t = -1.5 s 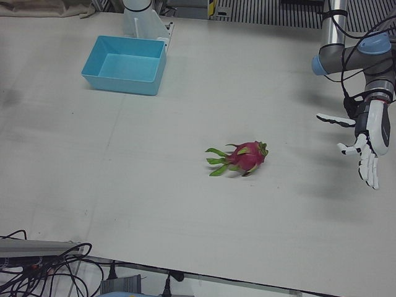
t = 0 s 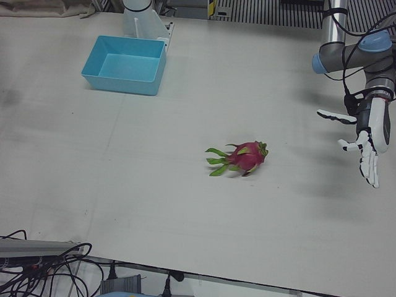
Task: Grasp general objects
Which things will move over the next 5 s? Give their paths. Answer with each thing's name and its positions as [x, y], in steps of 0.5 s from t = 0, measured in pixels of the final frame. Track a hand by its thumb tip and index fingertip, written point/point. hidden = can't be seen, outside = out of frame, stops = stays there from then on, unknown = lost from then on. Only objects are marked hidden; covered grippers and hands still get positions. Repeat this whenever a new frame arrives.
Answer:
right robot hand: [317, 111]/[339, 140] [318, 111]/[339, 140] [318, 111]/[340, 140] [319, 112]/[340, 141] [319, 113]/[340, 141] [319, 114]/[340, 142] [318, 119]/[339, 142] [316, 124]/[337, 141] [309, 120]/[329, 143] [302, 115]/[320, 144] [297, 113]/[315, 146]

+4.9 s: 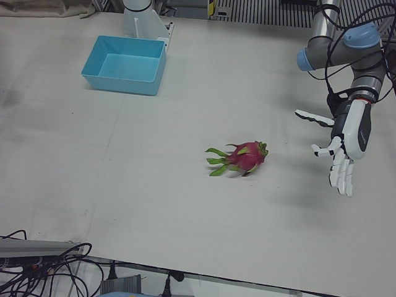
right robot hand: [296, 112]/[312, 145] [303, 118]/[325, 151] [311, 124]/[338, 157] [313, 126]/[342, 158] [312, 124]/[339, 156] [312, 126]/[339, 156] [312, 127]/[339, 156] [312, 129]/[339, 157] [313, 131]/[340, 157] [313, 132]/[341, 158] [312, 129]/[342, 165]

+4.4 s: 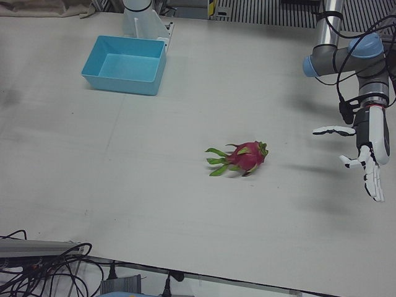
right robot hand: [313, 132]/[340, 157] [312, 129]/[342, 163] [312, 127]/[343, 170] [310, 127]/[344, 177] [308, 126]/[344, 184] [308, 126]/[342, 184] [311, 126]/[337, 171] [314, 126]/[331, 159] [311, 125]/[319, 151] [298, 124]/[294, 151] [286, 124]/[270, 151]

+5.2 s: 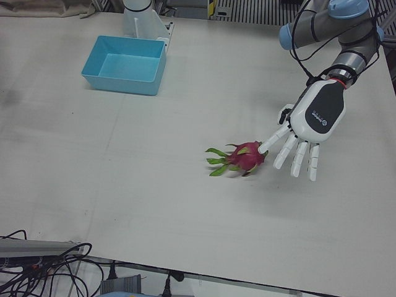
right robot hand: [280, 123]/[260, 152] [276, 118]/[260, 151] [272, 113]/[261, 151] [267, 108]/[261, 150] [272, 113]/[265, 153] [276, 119]/[268, 156] [280, 124]/[272, 159] [292, 126]/[279, 156] [303, 127]/[286, 153] [305, 125]/[289, 152] [296, 119]/[285, 150]

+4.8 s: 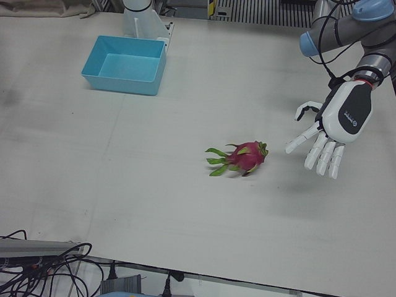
right robot hand: [297, 119]/[287, 152] [294, 119]/[282, 148] [279, 120]/[263, 149] [257, 122]/[236, 152] [251, 125]/[226, 154] [256, 128]/[229, 154] [260, 132]/[231, 155] [260, 131]/[232, 155] [257, 128]/[231, 155] [257, 130]/[230, 157] [251, 131]/[223, 157]

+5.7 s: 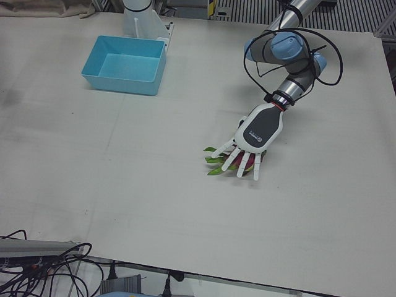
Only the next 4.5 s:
pink dragon fruit: [241, 157] [241, 157] [241, 157] [241, 158] [242, 157] [242, 157] [244, 157] [244, 154] [239, 136] [234, 117]
right robot hand: [241, 132]/[213, 157] [239, 135]/[212, 161] [238, 138]/[212, 166] [239, 141]/[214, 169] [244, 142]/[215, 170] [247, 143]/[217, 169] [248, 143]/[220, 166] [248, 140]/[222, 161] [243, 124]/[215, 142] [238, 109]/[208, 123]

